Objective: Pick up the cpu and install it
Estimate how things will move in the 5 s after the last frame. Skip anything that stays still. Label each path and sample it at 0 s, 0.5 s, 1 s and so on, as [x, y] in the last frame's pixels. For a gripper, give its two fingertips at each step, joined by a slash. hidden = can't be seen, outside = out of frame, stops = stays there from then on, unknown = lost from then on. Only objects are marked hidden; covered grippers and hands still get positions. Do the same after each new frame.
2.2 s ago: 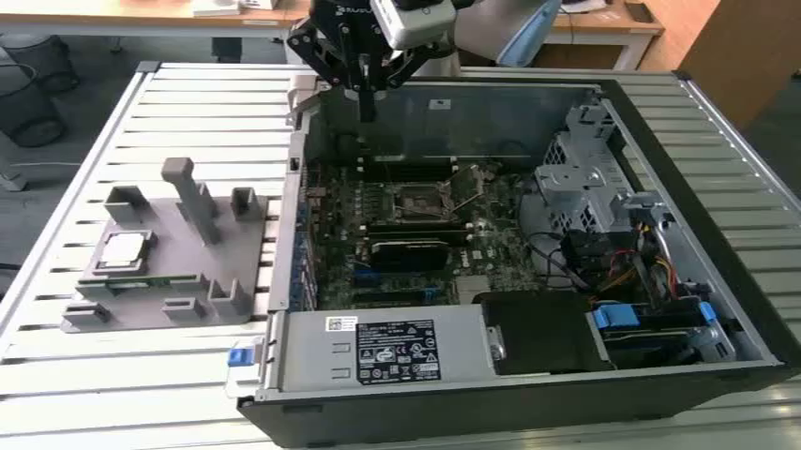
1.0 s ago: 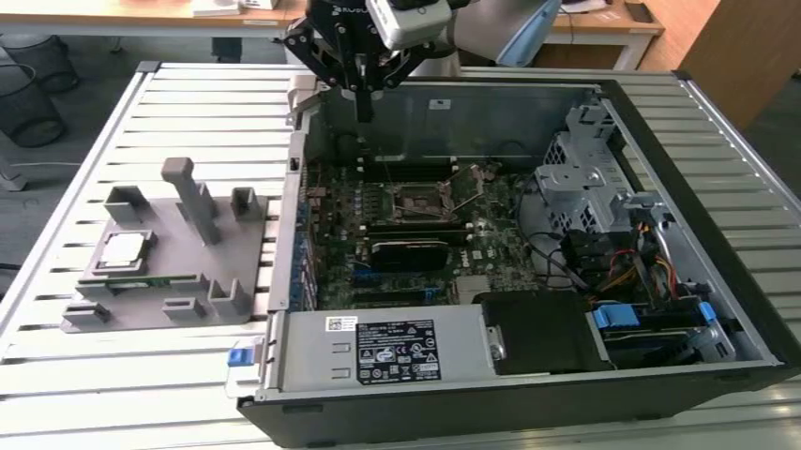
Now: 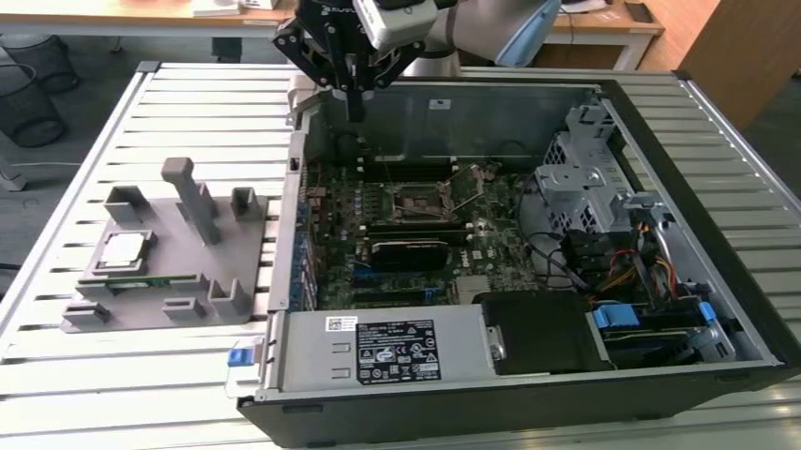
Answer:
gripper: [358, 123]/[358, 123] [355, 123]/[354, 123] [351, 123]/[351, 123] [348, 123]/[348, 123] [346, 123]/[345, 123] [343, 123]/[342, 123] [341, 123]/[340, 123] [338, 124]/[338, 124] stops

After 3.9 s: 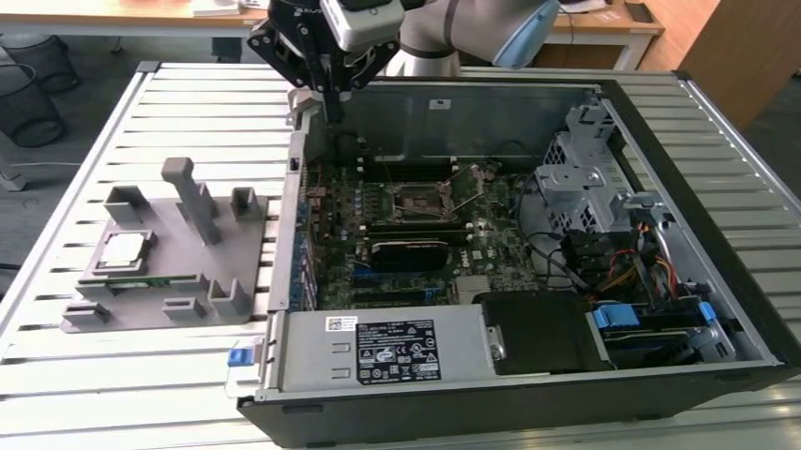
gripper: [337, 124]/[336, 124] [335, 124]/[335, 124] [334, 124]/[334, 124] [333, 124]/[333, 124] [332, 125]/[331, 125] [331, 125]/[330, 125] [329, 125]/[328, 125] [327, 126]/[327, 126] [325, 126]/[325, 126] [323, 126]/[322, 126] [319, 127]/[318, 127]

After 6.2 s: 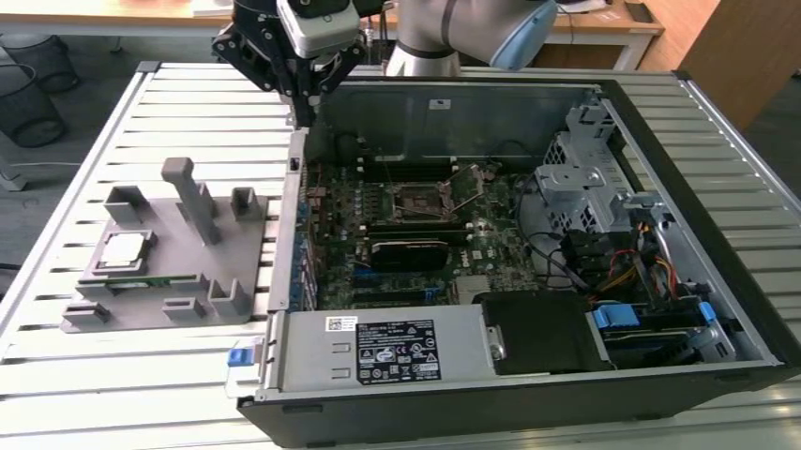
gripper: [308, 128]/[308, 128] [305, 128]/[304, 128] [301, 128]/[301, 128] [298, 129]/[298, 129] [295, 129]/[295, 129] [292, 129]/[292, 129] [290, 130]/[289, 130] [287, 130]/[287, 130] [285, 130]/[284, 130] stops

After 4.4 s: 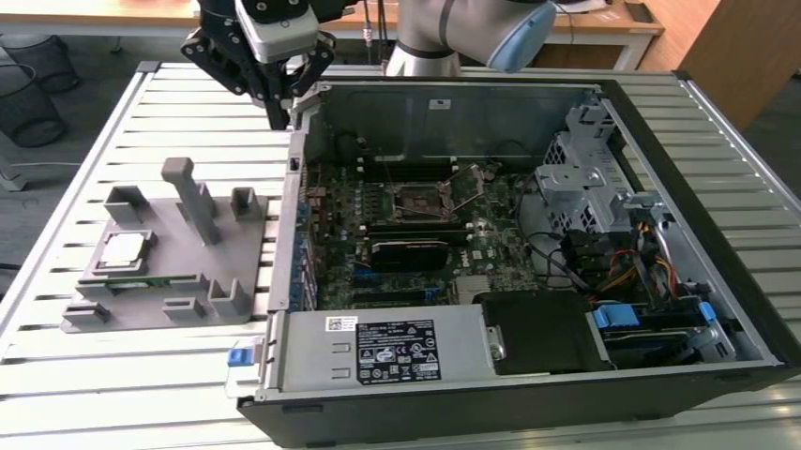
gripper: [283, 131]/[283, 131] [281, 131]/[280, 131] [279, 131]/[278, 131] [276, 132]/[276, 132] [274, 132]/[273, 132] [271, 132]/[271, 132] [269, 133]/[268, 133] [265, 133]/[265, 133] [259, 133]/[259, 133] [247, 134]/[247, 133] [235, 134]/[234, 134]

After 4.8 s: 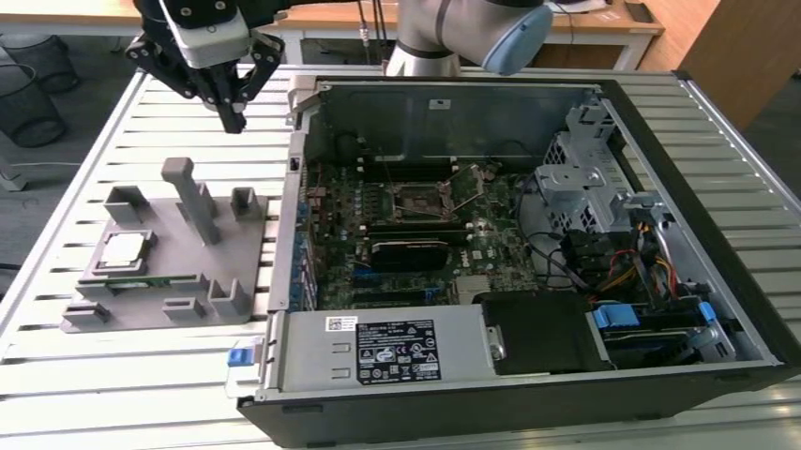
gripper: [240, 134]/[240, 134] [226, 134]/[226, 134] [211, 135]/[211, 135] [194, 135]/[193, 135] [179, 136]/[178, 136] [167, 136]/[166, 136] [155, 136]/[154, 136] [141, 137]/[140, 137] [124, 137]/[124, 137] [108, 138]/[107, 138] [92, 138]/[91, 138]

